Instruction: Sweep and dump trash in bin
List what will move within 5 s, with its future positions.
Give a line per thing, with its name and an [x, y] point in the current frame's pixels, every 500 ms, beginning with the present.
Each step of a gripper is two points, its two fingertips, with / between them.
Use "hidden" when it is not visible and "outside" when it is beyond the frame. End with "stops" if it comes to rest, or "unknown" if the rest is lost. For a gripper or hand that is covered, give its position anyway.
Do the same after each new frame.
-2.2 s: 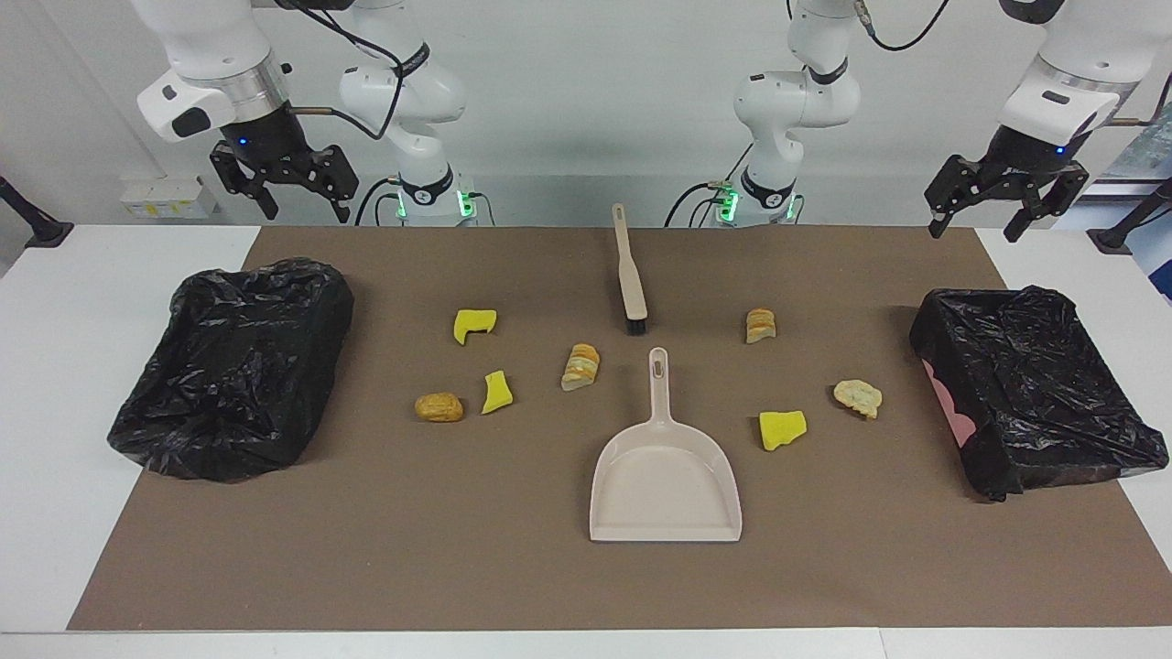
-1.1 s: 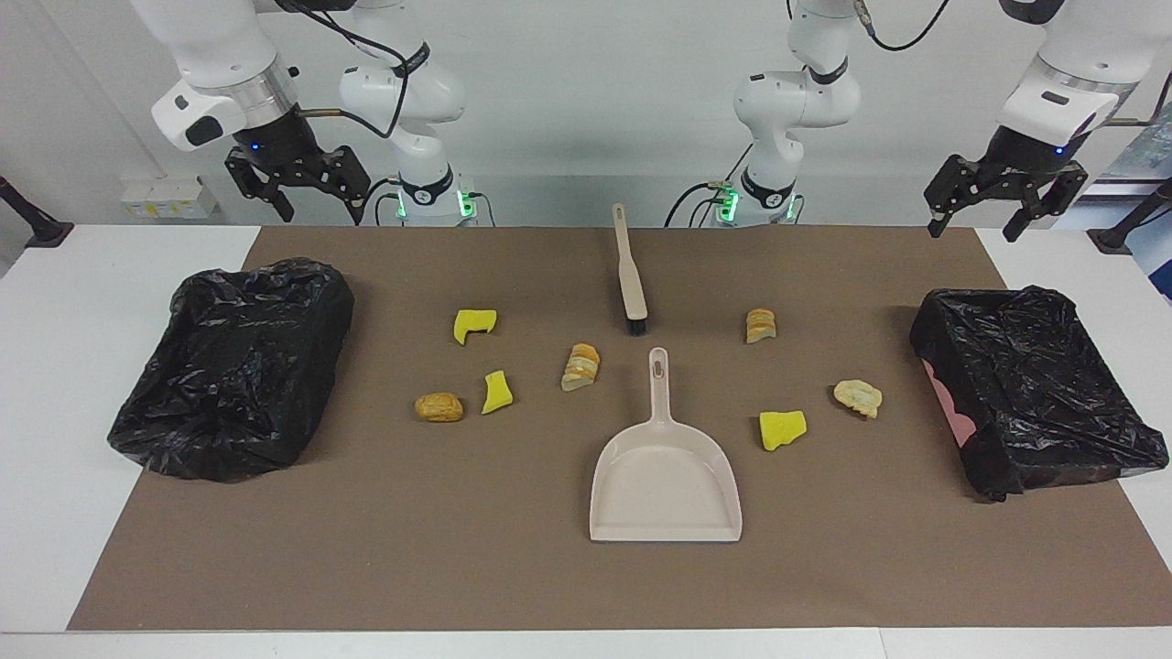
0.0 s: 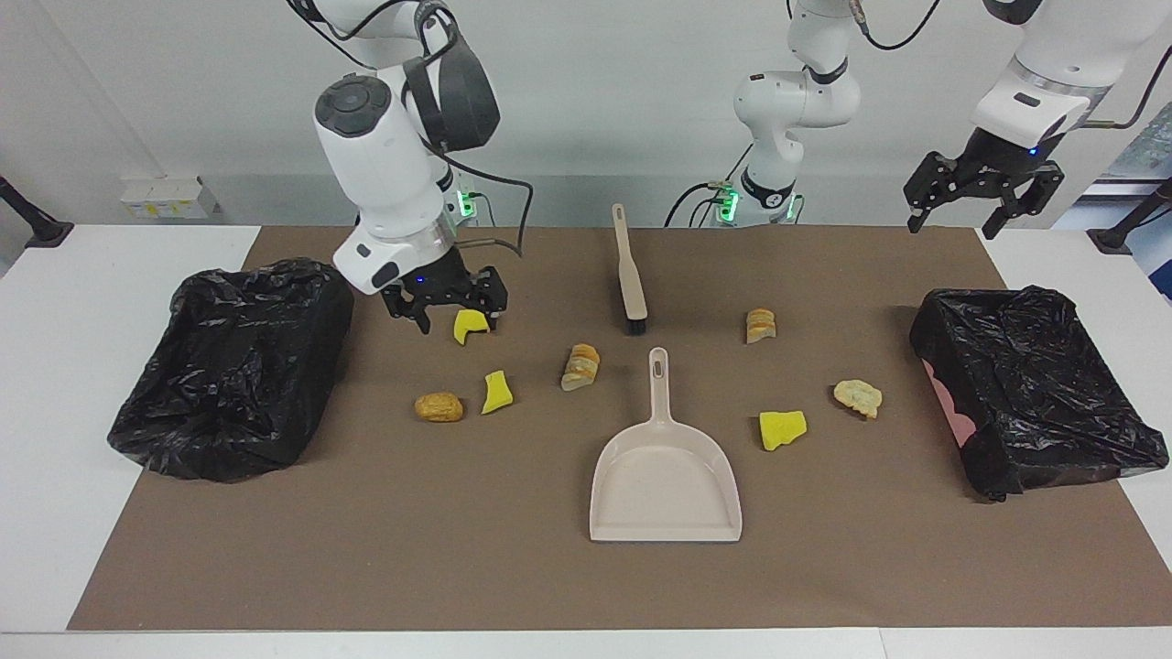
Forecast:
beige dustpan: [665, 469] [665, 469] [665, 469] [665, 469] [665, 469] [656, 478] [626, 501] [591, 504] [567, 477] [568, 463] [569, 460]
robot's left gripper: [916, 228]/[985, 233] [839, 204]/[902, 213] [800, 216]/[859, 221] [805, 221]/[863, 225] [799, 222]/[856, 227] [796, 223]/[852, 229] [757, 224]/[811, 229] [656, 225]/[706, 229] [606, 245]/[650, 249] [603, 244]/[645, 246] [616, 246]/[629, 246]
robot's right gripper: [431, 330]/[491, 327] [532, 364]/[590, 362] [596, 384]/[653, 384] [633, 387]/[681, 387] [640, 386]/[674, 385] [646, 388]/[663, 387] [607, 407]/[626, 405] [523, 415]/[541, 407] [484, 411]/[497, 397] [477, 408]/[488, 393] [479, 407]/[490, 392]

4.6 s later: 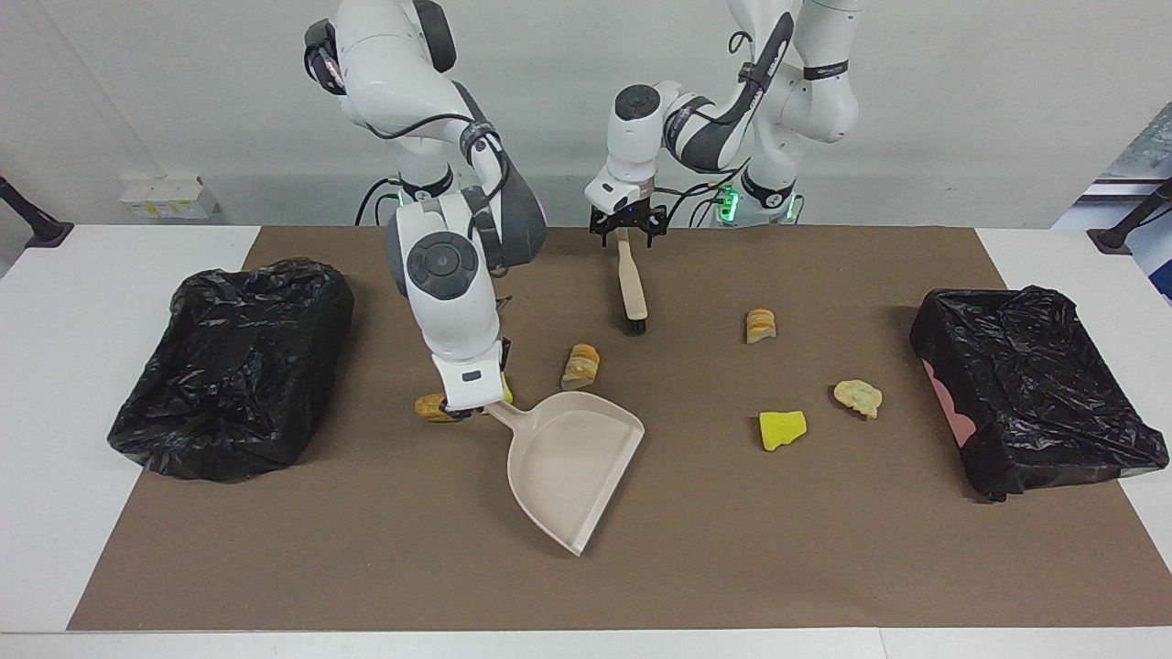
beige dustpan: [568, 461] [569, 459] [575, 455] [622, 429] [640, 413] [639, 404] [642, 398] stops
beige hand brush: [630, 275] [640, 280] [660, 292] [767, 337] [872, 365] [903, 372] [859, 387] [810, 390] [734, 379] [697, 372] [716, 356]
yellow sponge chunk: [782, 428] [782, 428] [782, 428] [782, 428] [782, 428] [782, 428] [782, 428] [765, 430] [686, 409] [648, 402] [639, 397]
pale bread slice: [857, 397] [857, 397] [857, 397] [857, 397] [857, 397] [856, 397] [823, 399] [781, 392] [721, 377] [677, 370] [657, 364]
robot's left gripper: [603, 244]/[644, 245] [617, 246]/[629, 246] [642, 259]/[654, 257] [731, 303]/[744, 299] [851, 334]/[863, 330] [866, 342]/[878, 338] [831, 350]/[844, 347] [796, 353]/[811, 354] [736, 342]/[749, 344] [684, 326]/[697, 329] [702, 314]/[716, 314]
robot's right gripper: [477, 408]/[488, 393] [479, 407]/[489, 392] [483, 405]/[494, 390] [552, 382]/[559, 367] stops

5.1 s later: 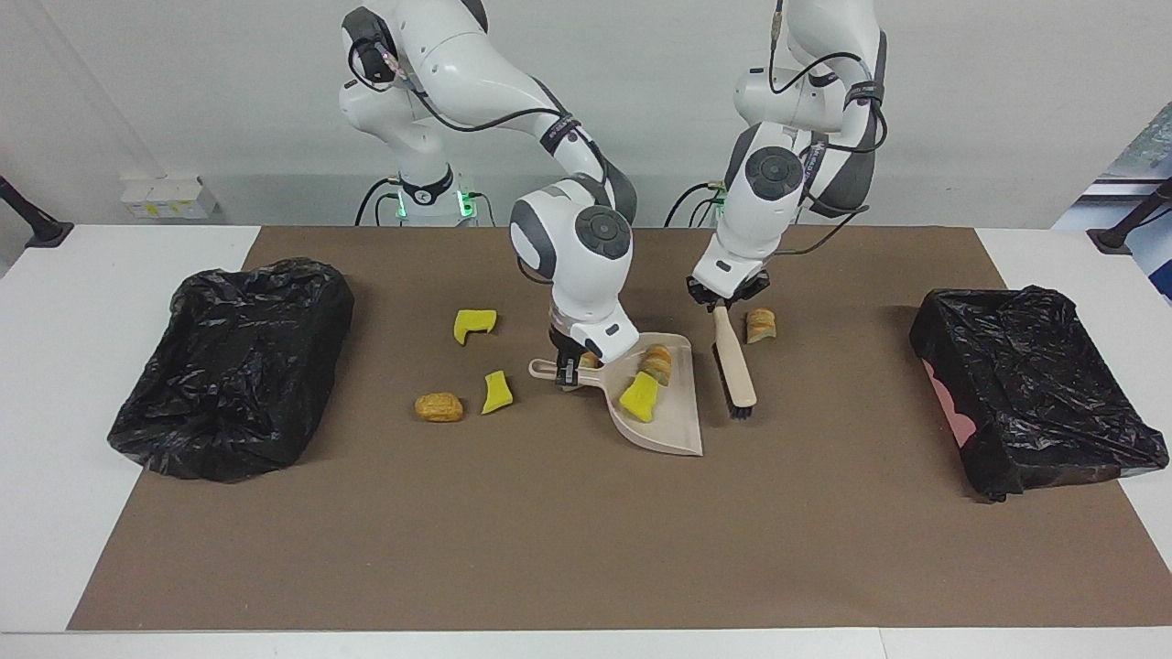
beige dustpan: [641, 388] [651, 364] [647, 357] [646, 357] [646, 357] [646, 357] [646, 357] [620, 377] [551, 390] [457, 386] [347, 371]
beige hand brush: [729, 350] [771, 326] [800, 306] [783, 301] [741, 313] [705, 328] [698, 329] [706, 320] [686, 298] [676, 286] [673, 281]
yellow sponge chunk: [639, 395] [649, 372] [643, 364] [643, 364] [643, 364] [643, 364] [641, 364] [616, 383] [549, 397] [452, 392] [336, 376]
pale bread slice: [656, 362] [656, 341] [650, 333] [650, 333] [650, 333] [650, 333] [650, 331] [631, 348] [572, 358] [484, 353] [379, 339]
small croissant piece: [760, 324] [760, 324] [760, 324] [758, 325] [723, 342] [676, 357] [671, 360] [649, 381] [586, 395] [491, 393] [377, 380]
robot's left gripper: [710, 309]/[724, 308] [745, 285]/[758, 281] [768, 277]/[779, 271] [752, 271]/[763, 266] [711, 284]/[722, 281] [679, 295]/[691, 293] [676, 295]/[688, 293] [686, 282]/[699, 280] [676, 271]/[688, 269] [653, 251]/[665, 250] [650, 254]/[676, 251]
robot's right gripper: [561, 384]/[562, 369] [575, 373]/[572, 358] [570, 367]/[567, 353] [570, 368]/[567, 353] [570, 367]/[567, 352] [570, 366]/[567, 352] [569, 366]/[566, 352] [538, 377]/[538, 361] [470, 388]/[472, 371] [363, 391]/[369, 374] [239, 363]/[247, 346]

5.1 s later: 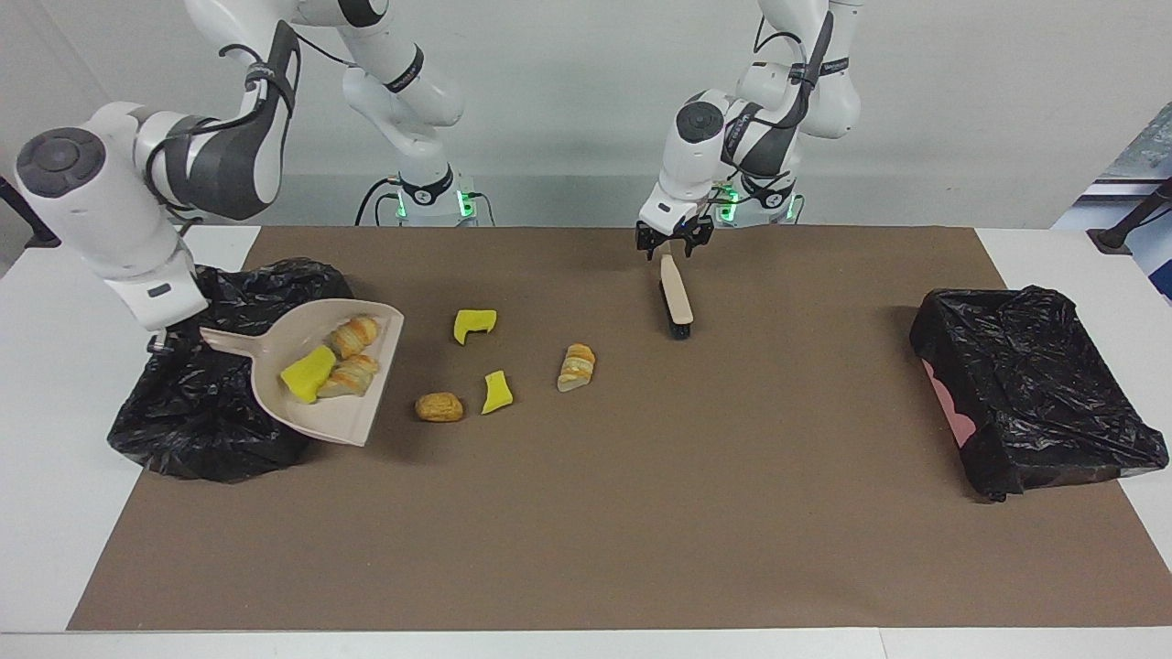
beige dustpan: [320, 368] [204, 325] [143, 285] [102, 258] [95, 252] [128, 259] [248, 301] [347, 342] [450, 378] [533, 403] [609, 421]
yellow sponge chunk: [308, 372] [194, 327] [150, 298] [138, 286] [152, 295] [192, 361] stops
pale bread slice: [353, 335] [253, 300] [212, 280] [256, 302] [256, 302] [256, 302] hidden [256, 302] stops
small croissant piece: [350, 377] [236, 339] [197, 317] [231, 330] [233, 333] [233, 333] hidden [233, 333] stops
robot's left gripper: [649, 258]/[683, 255] [684, 270]/[734, 274] [772, 255]/[833, 264] [855, 227]/[925, 238] [863, 235]/[935, 246] [870, 225]/[941, 235] stops
robot's right gripper: [203, 349]/[212, 331] [70, 280]/[83, 264] [8, 234]/[20, 217] outside outside outside [137, 258]/[148, 242] [256, 293]/[269, 280] [379, 310]/[394, 300] [483, 318]/[500, 313] [589, 335]/[606, 333]

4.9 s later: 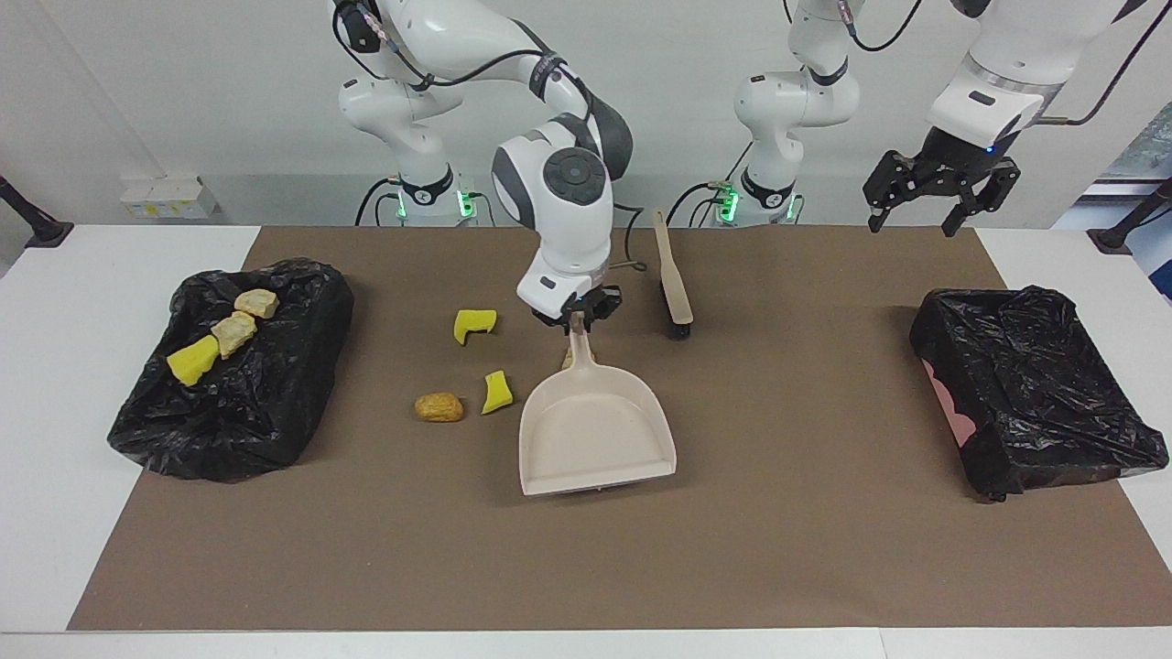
beige dustpan: [593, 419] [662, 428] [672, 432] [672, 432] [672, 432] [672, 432] [672, 432] [672, 432] [670, 433] [664, 435] [664, 444]
beige hand brush: [672, 280] hidden hidden [672, 280] [672, 280] [672, 280] [672, 280] [668, 280] [637, 280] [591, 288] [522, 305]
robot's left gripper: [878, 228]/[946, 231] [878, 228]/[946, 231] [878, 228]/[946, 231] [877, 226]/[944, 229] [861, 232]/[930, 237] [734, 293]/[796, 306] [666, 340]/[720, 352] [644, 347]/[693, 360] [645, 350]/[692, 357] [658, 354]/[682, 358] [671, 360]/[687, 364]
robot's right gripper: [564, 331]/[582, 329] [646, 343]/[662, 343] [644, 341]/[688, 338] [656, 278]/[702, 270] [649, 246]/[687, 239] [649, 241]/[678, 237] [650, 244]/[674, 241] [655, 246]/[667, 245] [630, 242]/[642, 242] [588, 241]/[600, 242] [533, 254]/[546, 258]

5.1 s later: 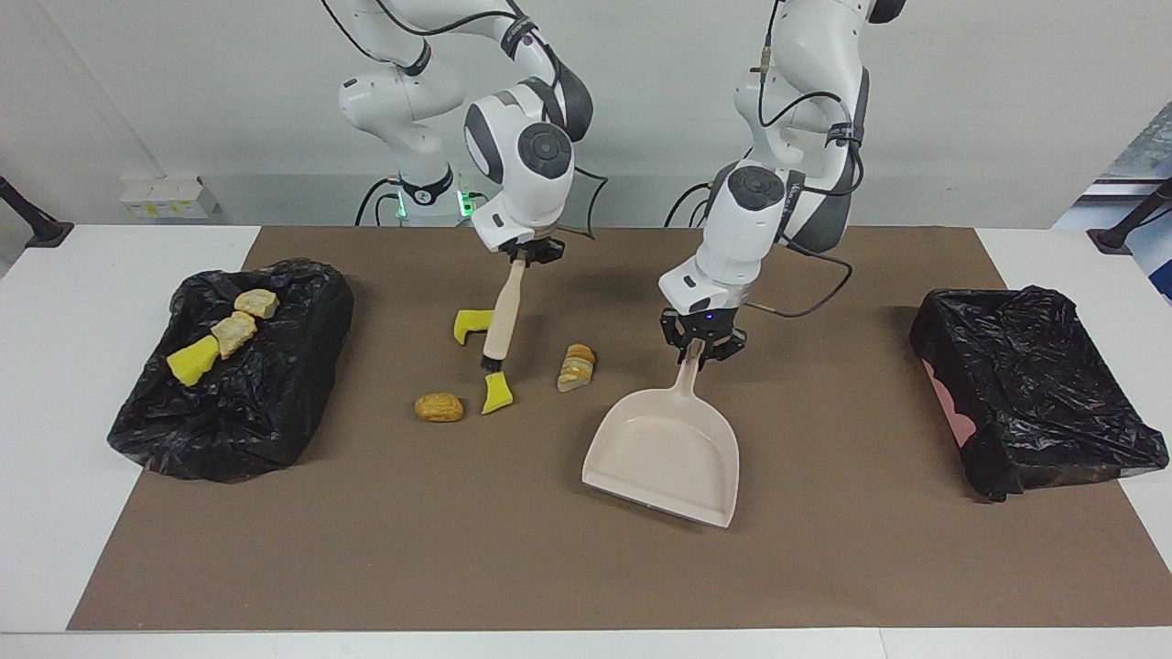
beige dustpan: [665, 447] [670, 426] [669, 396] [660, 375] [665, 366] [665, 366] [664, 367] [660, 365] [641, 352] [629, 342] [625, 336]
beige hand brush: [504, 309] [416, 353] [412, 371] [464, 367] [534, 360] [605, 344] [594, 330] [505, 320] [461, 288] [469, 287] [501, 308]
striped croissant piece: [575, 368] [575, 368] [575, 368] [575, 368] [591, 359] [637, 339] [653, 339] [649, 339] [632, 325] [622, 315] [619, 310]
yellow sponge wedge: [496, 392] [496, 392] [499, 391] [514, 386] [565, 373] [639, 359] [653, 361] [646, 360] [627, 345] [617, 335] [614, 330]
brown bread roll: [438, 406] [438, 406] [450, 405] [497, 402] [565, 397] [637, 386] [655, 387] [648, 385] [626, 370] [613, 358] [610, 352]
L-shaped yellow sponge piece: [474, 324] [474, 324] [474, 324] [474, 324] [474, 324] [474, 324] [474, 324] [474, 324] [474, 324] [493, 331] [523, 343]
robot's left gripper: [681, 362]/[697, 367] [728, 356]/[741, 367] [749, 349]/[758, 363] [732, 329]/[739, 342] [737, 323]/[744, 336] [737, 325]/[744, 337] [736, 328]/[744, 340] [735, 329]/[742, 342] [710, 321]/[714, 333] [698, 311]/[702, 323] [700, 311]/[704, 323]
robot's right gripper: [514, 260]/[527, 264] [420, 303]/[434, 306] [410, 325]/[423, 325] [456, 320]/[469, 319] [519, 316]/[532, 315] [603, 297]/[615, 295] [581, 277]/[594, 275] [501, 266]/[514, 268] [465, 230]/[477, 234] [469, 236]/[480, 240] [509, 265]/[521, 267]

